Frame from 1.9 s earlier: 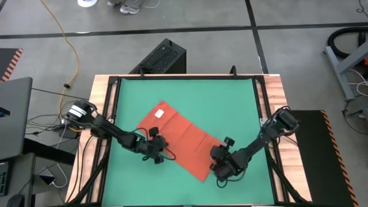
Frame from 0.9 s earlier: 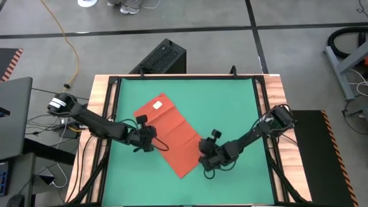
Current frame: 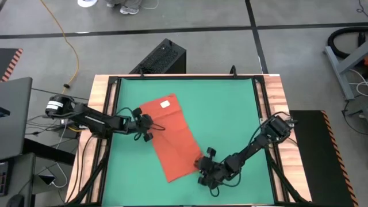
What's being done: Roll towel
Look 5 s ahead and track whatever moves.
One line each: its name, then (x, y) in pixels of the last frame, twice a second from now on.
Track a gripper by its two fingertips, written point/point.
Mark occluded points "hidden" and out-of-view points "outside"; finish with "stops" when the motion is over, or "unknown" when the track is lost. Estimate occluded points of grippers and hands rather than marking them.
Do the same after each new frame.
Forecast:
robot's left gripper: (154, 121)/(154, 121) (165, 125)/(165, 125) (162, 141)/(162, 141) (162, 141)/(162, 141) (166, 149)/(166, 149) (161, 152)/(161, 152) (158, 147)/(158, 147) (154, 120)/(154, 120) (160, 102)/(160, 102) (168, 104)/(168, 104) (191, 100)/(191, 100)
robot's right gripper: (195, 167)/(196, 164) (183, 150)/(183, 146) (177, 115)/(178, 111) (181, 109)/(182, 106) (181, 110)/(181, 110) (184, 112)/(184, 112) (184, 111)/(184, 111) (187, 105)/(187, 105) (208, 116)/(208, 116) (214, 129)/(214, 129) (210, 136)/(210, 136)

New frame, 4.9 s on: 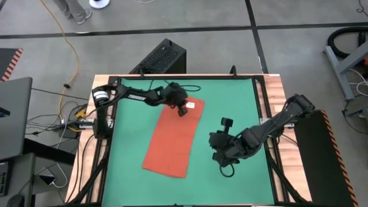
orange towel: (175, 135) (176, 135) (177, 135) (178, 135) (182, 136) (183, 137) (183, 137) (183, 137) (184, 136) stops
robot's left gripper: (188, 101)/(188, 101) (169, 119)/(169, 119) (153, 137)/(153, 137) (159, 145)/(159, 145) (168, 162)/(168, 162) (159, 175)/(157, 179) (164, 171)/(161, 177) (165, 169)/(163, 172) (170, 172)/(170, 172) (172, 166)/(172, 166) (175, 159)/(175, 159)
robot's right gripper: (210, 134)/(210, 134) (192, 157)/(192, 157) (178, 159)/(178, 159) (192, 161)/(192, 160) (196, 163)/(196, 162) (203, 177)/(203, 172) (202, 177)/(202, 170) (202, 177)/(202, 170) (201, 177)/(201, 170) (197, 177)/(197, 171) (193, 177)/(194, 168)

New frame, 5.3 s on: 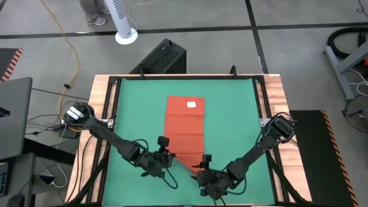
robot's left gripper: (176, 155)/(176, 155) (177, 154)/(177, 154) (178, 153)/(178, 153) (178, 154)/(178, 154) (179, 154)/(179, 154) (178, 153)/(178, 153) (177, 156)/(177, 156) (169, 163)/(169, 163) (168, 163)/(168, 163) (166, 157)/(166, 157) (164, 156)/(164, 156)
robot's right gripper: (191, 177)/(192, 167) (191, 172)/(192, 162) (193, 174)/(194, 164) (197, 174)/(199, 165) (195, 178)/(196, 169) (198, 171)/(200, 163) (201, 169)/(202, 168) (199, 171)/(199, 170) (201, 166)/(201, 166) (198, 163)/(198, 162) (193, 161)/(193, 160)

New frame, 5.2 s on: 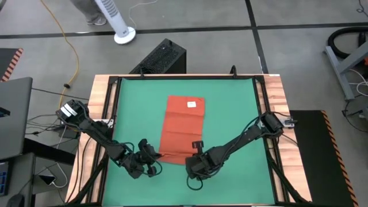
robot's left gripper: (163, 156)/(163, 156) (162, 155)/(162, 155) (162, 154)/(162, 154) (163, 156)/(163, 158) (158, 153)/(159, 155) (165, 156)/(165, 156) (164, 154)/(164, 154) (163, 154)/(163, 154) (166, 157)/(166, 157) (170, 162)/(170, 162) (169, 154)/(169, 154)
robot's right gripper: (193, 160)/(193, 160) (192, 161)/(192, 161) (193, 161)/(193, 161) (193, 161)/(193, 160) (193, 161)/(193, 160) (193, 161)/(193, 160) (198, 157)/(198, 154) (196, 161)/(197, 155) (194, 162)/(195, 159) (194, 161)/(194, 158) (193, 164)/(194, 161)

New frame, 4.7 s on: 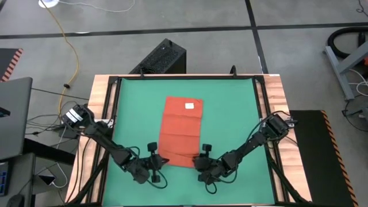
robot's left gripper: (170, 160)/(170, 160) (168, 151)/(168, 151) (167, 152)/(167, 152) (167, 152)/(167, 152) (166, 152)/(166, 152) (166, 153)/(166, 153) (166, 154)/(166, 154) (165, 156)/(165, 156) stops
robot's right gripper: (193, 161)/(194, 158) (193, 165)/(193, 162) (194, 175)/(194, 171) (192, 175)/(192, 165) (194, 169)/(195, 160) (195, 165)/(195, 163) (194, 166)/(194, 165) (194, 163)/(194, 163) (193, 160)/(193, 160) (193, 161)/(193, 160) (193, 153)/(193, 153)

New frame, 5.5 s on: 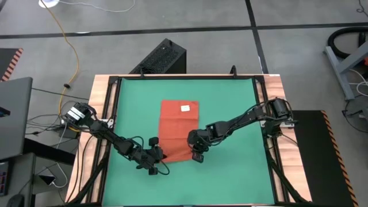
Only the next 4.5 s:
robot's left gripper: (165, 157)/(165, 157) (164, 156)/(164, 156) (157, 148)/(157, 148) (166, 159)/(166, 159) (165, 154)/(165, 154) stops
robot's right gripper: (192, 151)/(192, 151) (193, 152)/(193, 152) (193, 151)/(193, 151) (193, 152)/(193, 151) (193, 152)/(193, 151) (191, 149)/(192, 146) (195, 150)/(195, 146) (192, 153)/(192, 150) (196, 143)/(196, 141) (197, 154)/(197, 152)

